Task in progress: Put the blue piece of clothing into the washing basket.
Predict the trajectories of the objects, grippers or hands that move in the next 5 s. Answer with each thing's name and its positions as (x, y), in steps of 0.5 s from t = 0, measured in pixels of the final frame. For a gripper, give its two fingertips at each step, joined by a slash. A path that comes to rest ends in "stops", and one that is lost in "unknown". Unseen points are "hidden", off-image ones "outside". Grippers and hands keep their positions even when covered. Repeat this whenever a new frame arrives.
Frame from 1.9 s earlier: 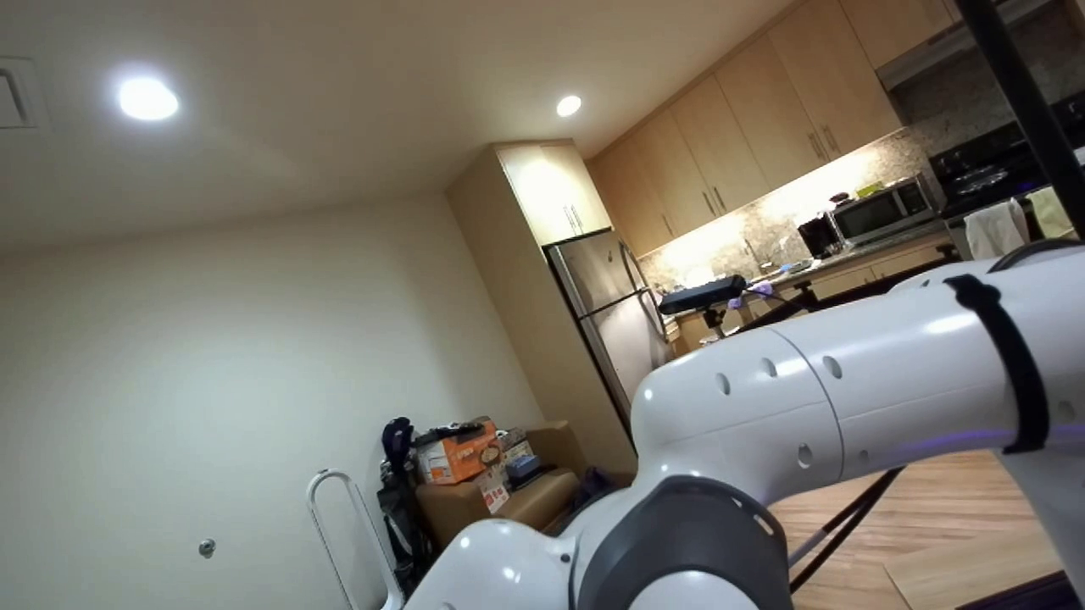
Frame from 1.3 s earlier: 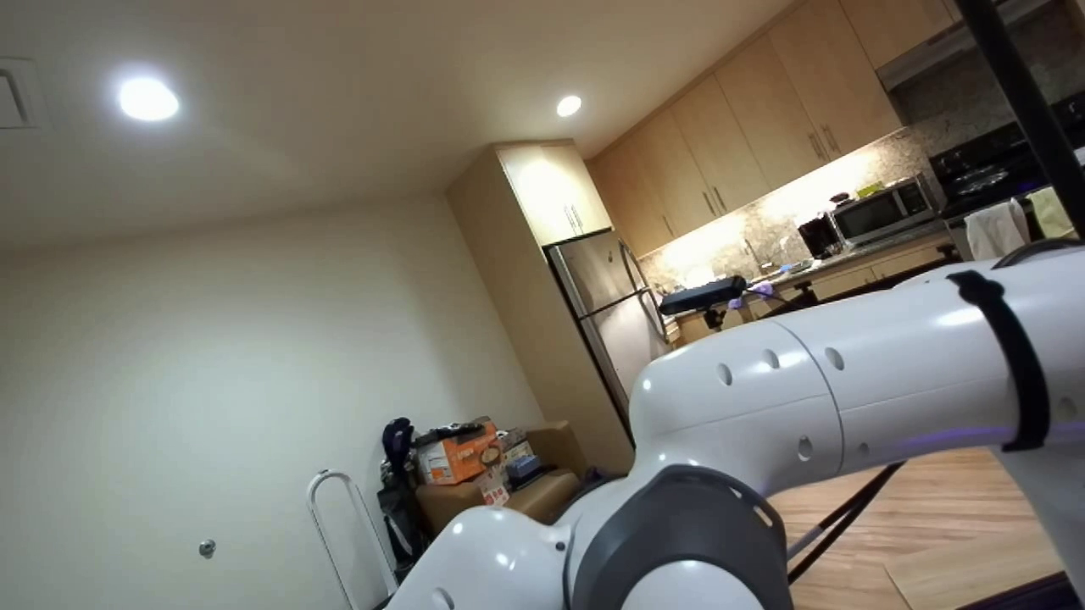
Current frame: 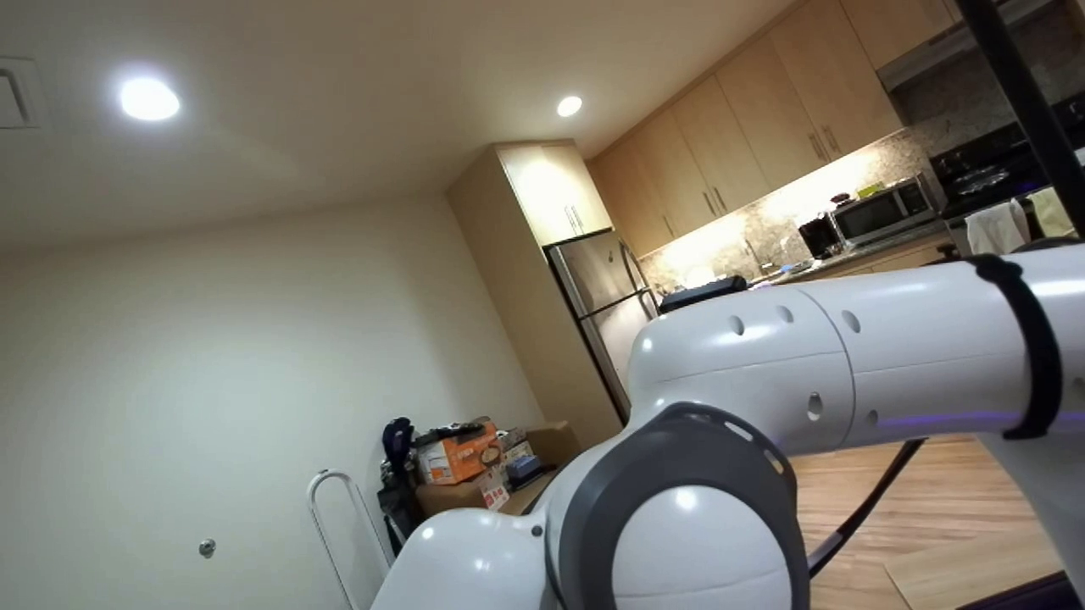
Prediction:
dark blue piece of clothing: hidden hidden hidden hidden hidden hidden hidden hidden (275, 568) (317, 495) (365, 412)
gripper: outside outside outside outside outside outside outside outside (217, 503)/(222, 504) (258, 326)/(262, 328) (316, 289)/(320, 291)

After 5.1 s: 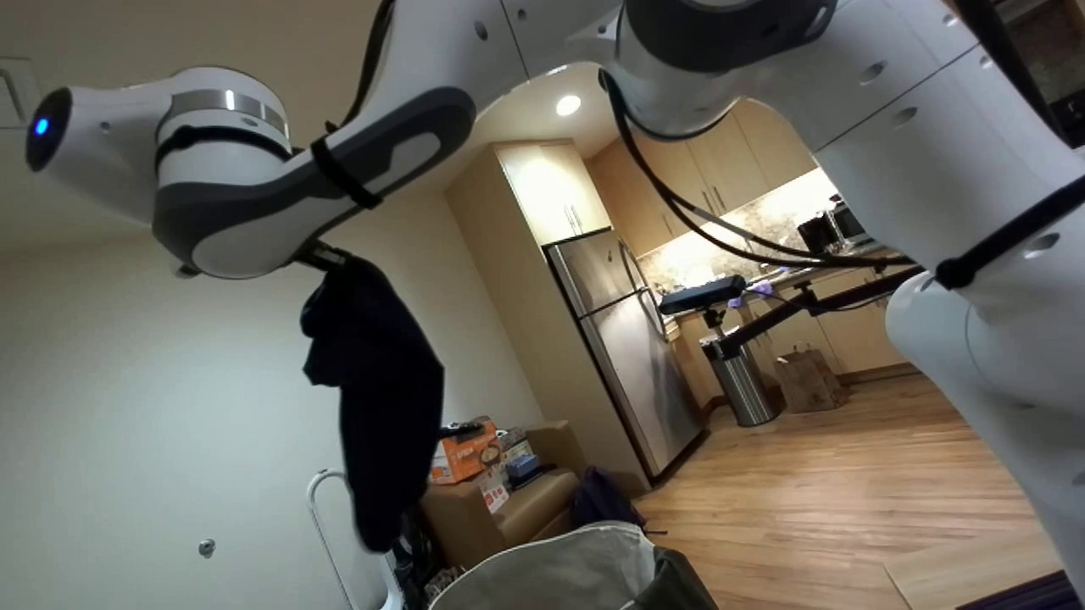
dark blue piece of clothing: (378, 390) (432, 411) (486, 432) (538, 454) (579, 474) (565, 474) (527, 501) (512, 545) (535, 569) (557, 593) hidden
gripper: (351, 271)/(354, 272) (447, 296)/(449, 298) (446, 301)/(448, 302) (485, 342)/(486, 343) (541, 383)/(541, 384) (534, 383)/(534, 384) (473, 394)/(474, 396) (525, 468)/(525, 470) (581, 516)/(581, 519) (575, 576)/(574, 579) (572, 558)/(566, 575)

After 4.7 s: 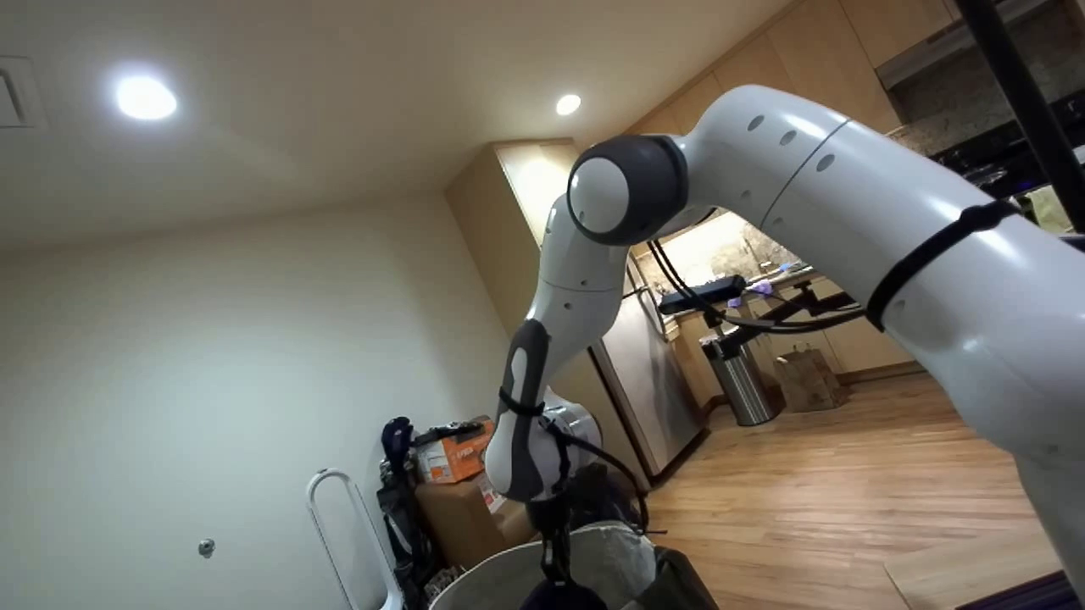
gripper: (568, 588)/(567, 595) (569, 518)/(561, 539) (531, 419)/(521, 450) (405, 456)/(396, 493) (369, 578)/outside outside outside outside outside outside outside

